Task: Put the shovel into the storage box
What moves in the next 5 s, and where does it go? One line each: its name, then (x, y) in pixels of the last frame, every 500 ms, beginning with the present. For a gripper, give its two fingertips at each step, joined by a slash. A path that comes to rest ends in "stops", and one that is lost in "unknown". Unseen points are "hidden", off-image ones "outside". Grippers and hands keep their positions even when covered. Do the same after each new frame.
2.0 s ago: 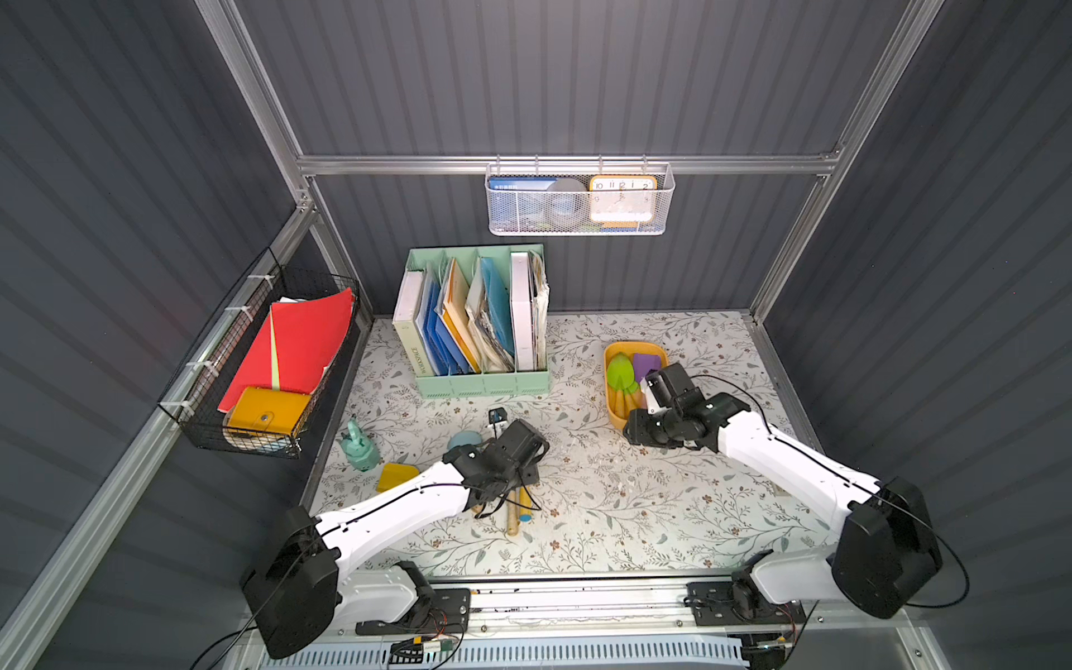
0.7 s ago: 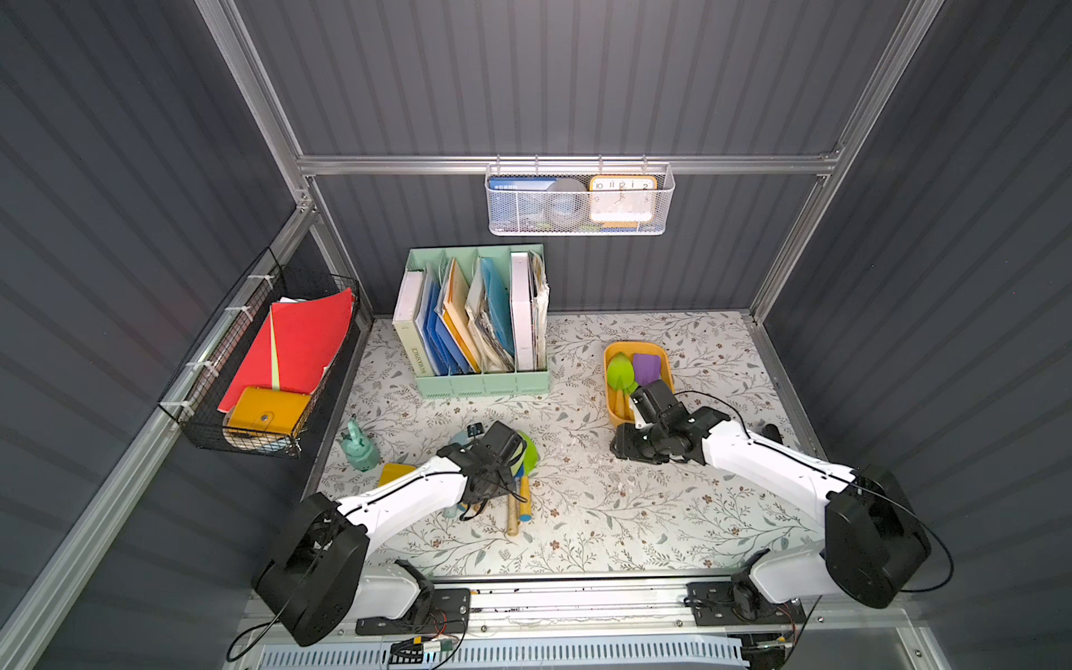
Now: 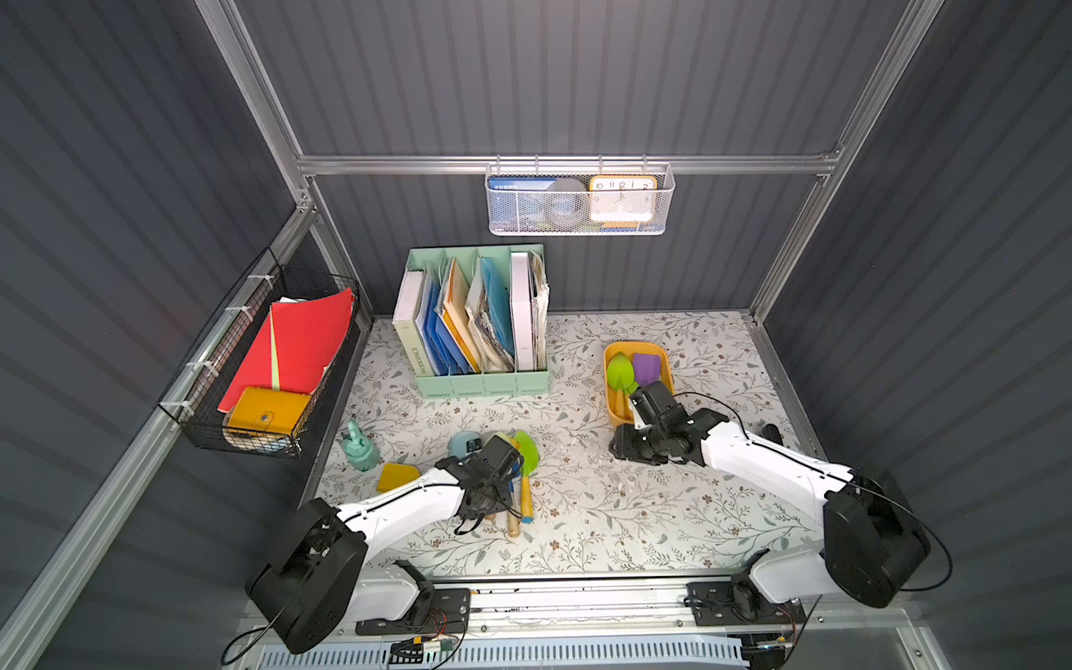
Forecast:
light green shovel with wooden handle: (492, 479) (492, 479) (518, 438) (549, 403) (573, 390) (584, 391) (601, 387) (631, 376) (646, 374) (639, 380) (630, 385)
robot's left gripper: (485, 502)/(500, 498) (494, 504)/(504, 501) (518, 465)/(528, 462) (553, 434)/(562, 432) (577, 427)/(583, 426) (585, 433)/(590, 432) (582, 435)/(594, 436) (558, 443)/(577, 440) (546, 447)/(566, 442) stops
robot's right gripper: (610, 448)/(629, 450) (608, 447)/(627, 449) (597, 436)/(615, 440) (579, 422)/(590, 426) (574, 416)/(578, 419) (577, 413)/(578, 415) (588, 410)/(590, 411) (624, 391)/(631, 393) (645, 386)/(655, 387) (638, 384)/(647, 385) (635, 399)/(643, 398)

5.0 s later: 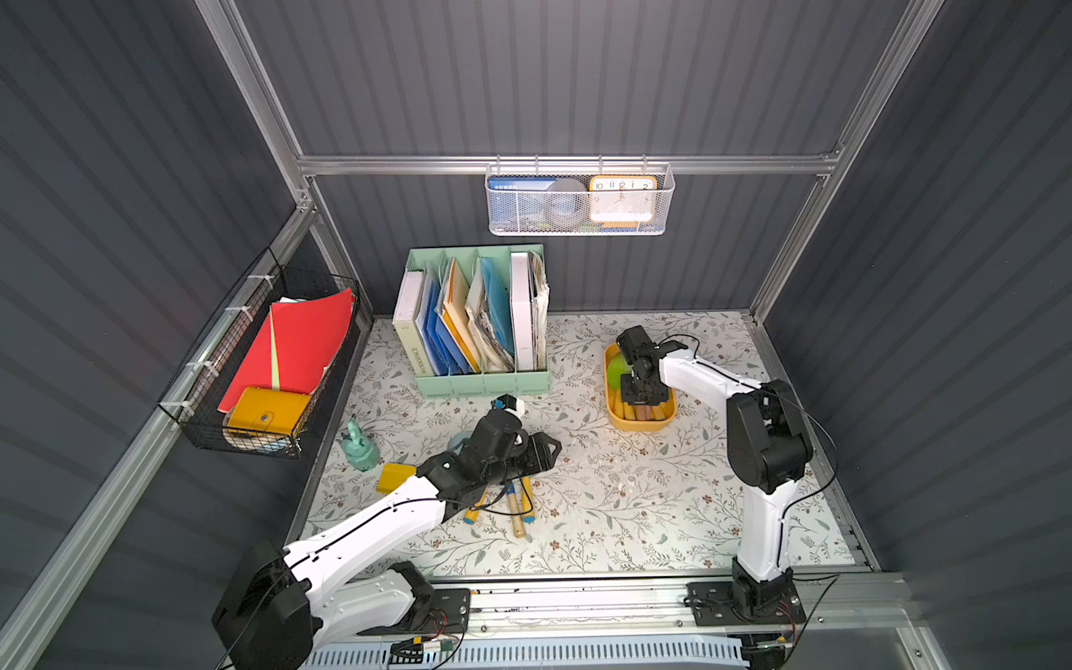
blue shovel with wooden handle: (511, 491) (511, 491) (511, 491) (511, 491) (511, 491) (511, 491) (511, 491) (513, 485) (518, 467) (523, 449) (545, 430)
robot's left gripper: (539, 451)/(559, 445) (536, 453)/(557, 447) (522, 461)/(543, 452) (509, 468)/(530, 459) (502, 481)/(519, 472) (498, 498)/(512, 492) (504, 498)/(515, 493) (508, 495)/(515, 492) (510, 481)/(516, 479) (521, 461)/(527, 459) (549, 437)/(555, 435)
robot's right gripper: (634, 399)/(643, 399) (628, 396)/(644, 395) (632, 385)/(650, 385) (632, 397)/(650, 398) (626, 417)/(643, 419) (624, 432)/(641, 434) (622, 430)/(639, 433) (623, 434)/(640, 436) (622, 436)/(639, 439) (606, 433)/(624, 437) (582, 423)/(592, 428)

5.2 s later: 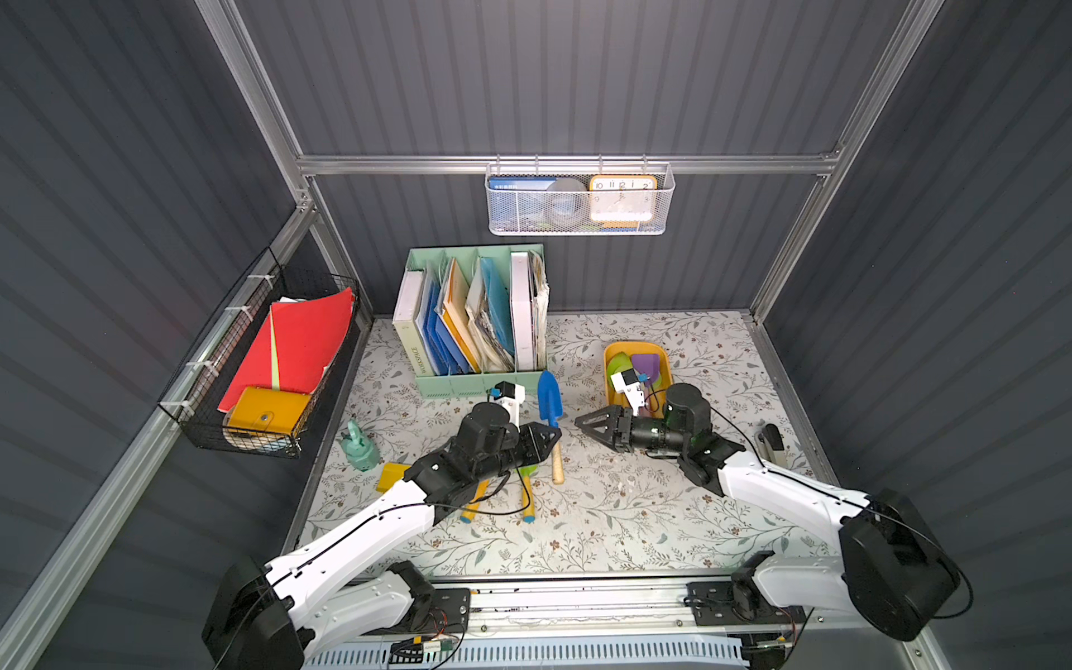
blue shovel with wooden handle: (553, 424) (553, 413) (550, 410) (570, 404) (606, 393) (638, 384) stops
robot's left gripper: (552, 433)/(558, 432) (555, 423)/(560, 421) (551, 421)/(556, 420) (533, 423)/(550, 415) (522, 440)/(543, 428) (523, 446)/(545, 434) (522, 450)/(545, 438) (522, 452)/(545, 441) (522, 454)/(544, 443) stops
robot's right gripper: (577, 424)/(583, 429) (561, 442)/(562, 444) (553, 441)/(552, 442) (562, 439)/(563, 439) (606, 420)/(611, 421) (643, 404)/(650, 404) (653, 399)/(660, 399) (653, 398)/(660, 397) (650, 403)/(662, 402) (648, 391)/(661, 391) (642, 394)/(657, 394)

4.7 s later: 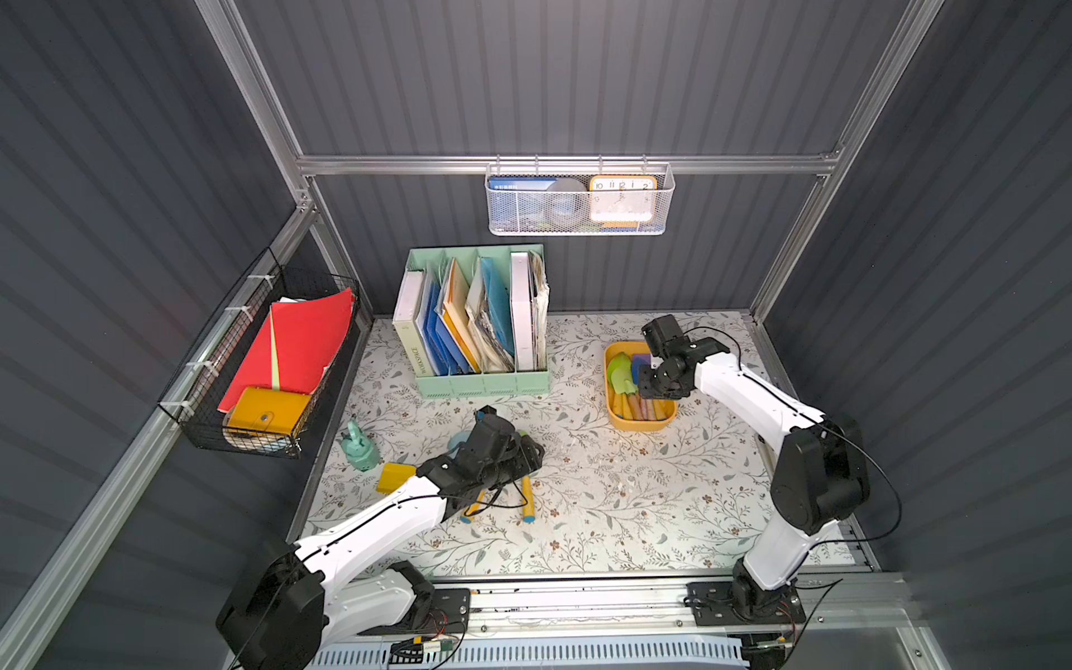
green shovel with yellow handle: (526, 472) (526, 472) (526, 472) (526, 472) (526, 472) (526, 472) (530, 469) (540, 457) (559, 429) (577, 411) (592, 406)
robot's left gripper: (519, 461)/(542, 450) (511, 463)/(535, 451) (496, 474)/(520, 462) (487, 480)/(510, 469) (496, 489)/(518, 480) (511, 498)/(533, 493) (528, 500)/(537, 499) (537, 487)/(547, 485) (560, 462)/(570, 460) (576, 445)/(583, 444) (592, 442)/(598, 441)
robot's right gripper: (645, 390)/(658, 389) (638, 401)/(654, 401) (625, 433)/(640, 432) (602, 451)/(617, 450) (595, 457)/(610, 456) (594, 461)/(609, 460) (594, 461)/(609, 461) (597, 456)/(613, 456) (601, 438)/(618, 443) (599, 424)/(606, 429) (590, 423)/(592, 425)

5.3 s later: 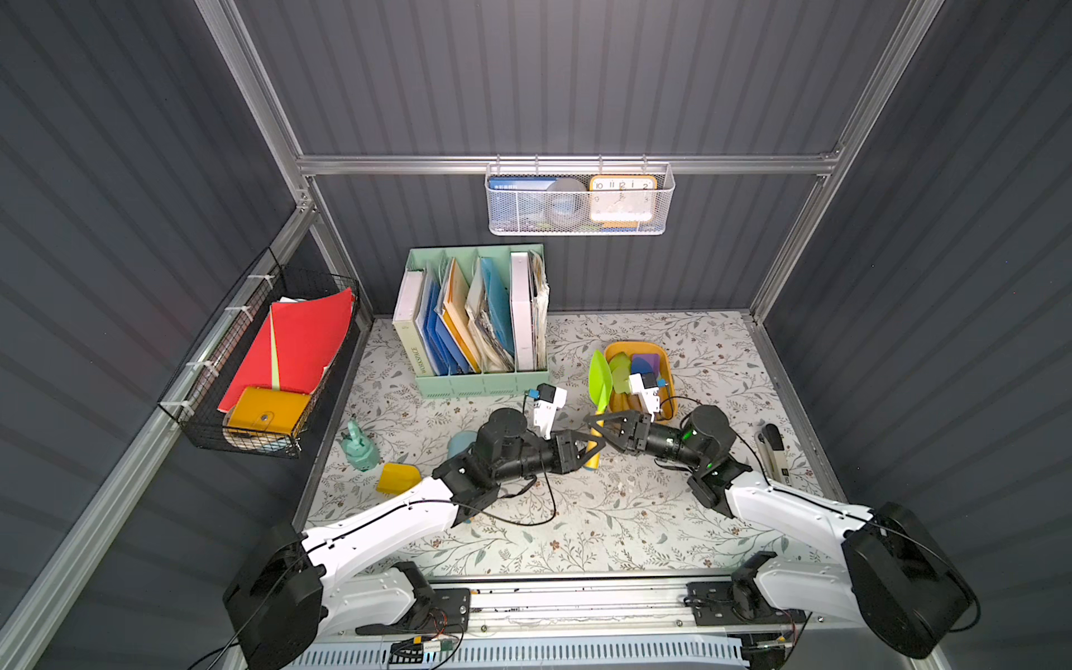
green shovel with yellow handle: (598, 405) (609, 401) (628, 396) (647, 384) (651, 373) (646, 376) (641, 383) stops
robot's left gripper: (597, 442)/(602, 443) (593, 444)/(604, 444) (562, 446)/(582, 442) (548, 455)/(570, 450) (543, 461)/(565, 455) (539, 463)/(562, 457) (538, 464)/(560, 457) (535, 463)/(558, 456) (519, 464)/(542, 454) (503, 465)/(527, 454) (480, 469)/(506, 455)
robot's right gripper: (590, 422)/(590, 424) (593, 419)/(593, 420) (622, 401)/(625, 403) (642, 391)/(648, 393) (648, 378)/(656, 379) (643, 389)/(651, 389) (640, 392)/(647, 391) (635, 391)/(650, 390) (640, 384)/(655, 384) (637, 396)/(654, 398) (615, 433)/(633, 433)

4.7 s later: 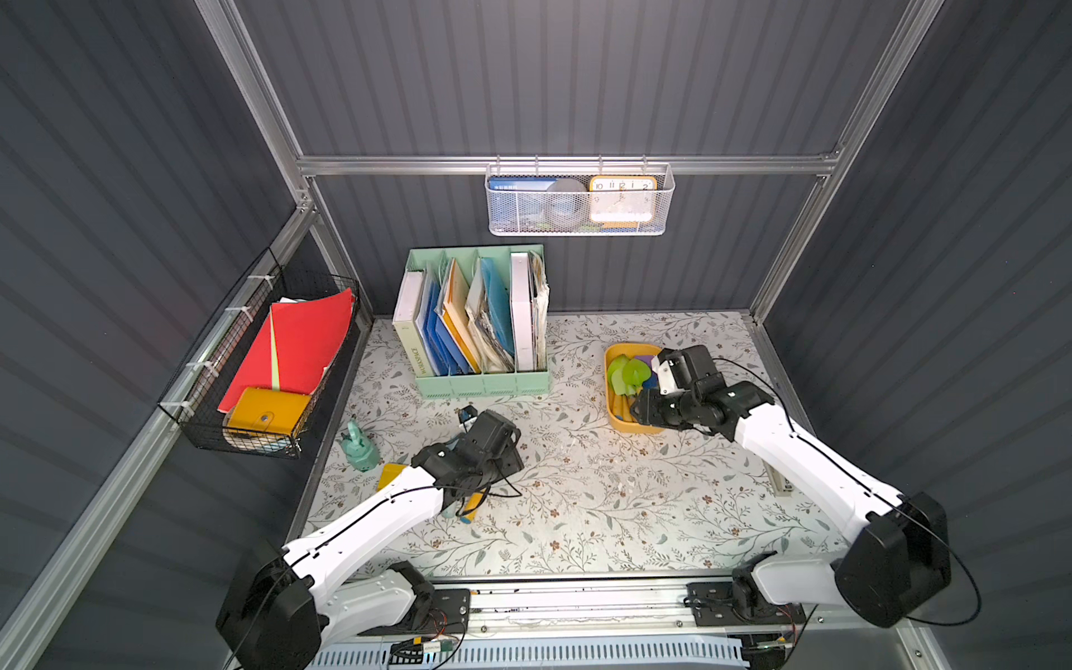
yellow shovel: (484, 476) (484, 476) (484, 476) (484, 476) (491, 477) (499, 477) (513, 468) (535, 444) (557, 429) (572, 423) (590, 415)
robot's left gripper: (491, 465)/(516, 452) (475, 472)/(503, 458) (471, 481)/(498, 468) (468, 498)/(493, 486) (488, 504)/(505, 497) (501, 502)/(511, 499) (514, 495)/(523, 492) (537, 474)/(546, 471) (563, 456)/(570, 454) (577, 452)/(583, 451) (584, 450)/(589, 450)
robot's right gripper: (631, 409)/(649, 411) (600, 452)/(616, 451) (583, 465)/(598, 464) (579, 465)/(594, 464) (577, 466)/(592, 465) (578, 467)/(593, 467) (581, 464)/(596, 464) (589, 444)/(605, 449) (577, 432)/(585, 437) (572, 429)/(575, 432) (576, 426)/(576, 427)

